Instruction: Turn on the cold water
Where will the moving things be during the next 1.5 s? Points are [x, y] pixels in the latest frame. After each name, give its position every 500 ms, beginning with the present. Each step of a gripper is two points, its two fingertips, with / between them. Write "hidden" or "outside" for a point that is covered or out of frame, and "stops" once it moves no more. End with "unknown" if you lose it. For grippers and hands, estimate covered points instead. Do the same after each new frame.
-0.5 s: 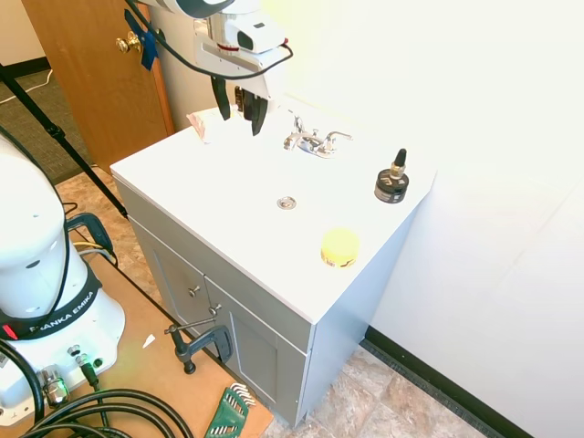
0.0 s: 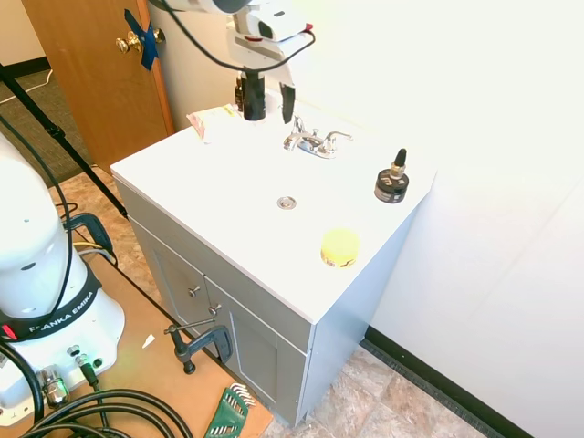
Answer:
gripper: [289, 117]/[265, 103] [357, 117]/[337, 108] [366, 142]/[346, 133] [337, 157]/[317, 145]

